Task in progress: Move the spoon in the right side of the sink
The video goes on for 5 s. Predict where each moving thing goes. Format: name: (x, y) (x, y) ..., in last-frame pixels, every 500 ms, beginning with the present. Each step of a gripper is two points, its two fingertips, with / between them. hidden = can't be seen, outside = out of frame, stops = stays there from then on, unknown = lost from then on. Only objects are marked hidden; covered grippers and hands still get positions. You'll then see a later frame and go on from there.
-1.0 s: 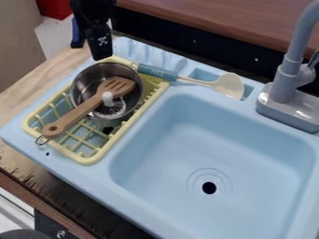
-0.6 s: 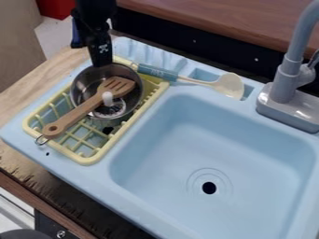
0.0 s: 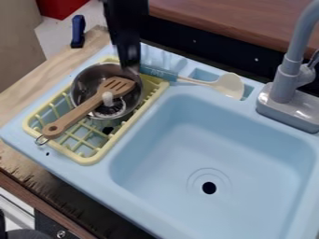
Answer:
cream spoon with teal handle: (190, 81) (190, 81) (190, 81) (191, 80) (191, 74) (191, 66) (187, 51) (185, 51) (195, 89) (219, 140) (243, 192)
small steel pot: (106, 96) (106, 96) (106, 96) (105, 96) (101, 100) (99, 103) stops
wooden slotted spatula: (89, 106) (89, 106) (89, 106) (88, 107) (84, 111) (81, 115) stops
black robot gripper: (131, 67)/(119, 45) (162, 88)/(149, 63) (163, 89)/(151, 63) (168, 88)/(158, 67) (169, 87)/(163, 73) (169, 82)/(165, 74) (163, 70)/(160, 61) (162, 72)/(158, 63) (172, 111)/(166, 100) (200, 163)/(190, 150) (228, 215)/(214, 199)

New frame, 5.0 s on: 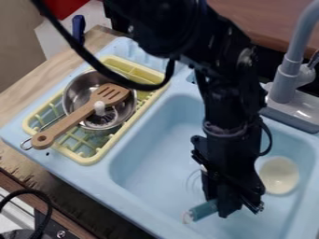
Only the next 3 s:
cream spoon with teal handle: (243, 192) (251, 192) stops
black robot gripper: (228, 215)/(214, 199) (239, 220)/(220, 202) (245, 222)/(218, 198) (242, 206)/(212, 173) (218, 170)/(193, 134) (184, 151)/(177, 117) (168, 134)/(171, 102)

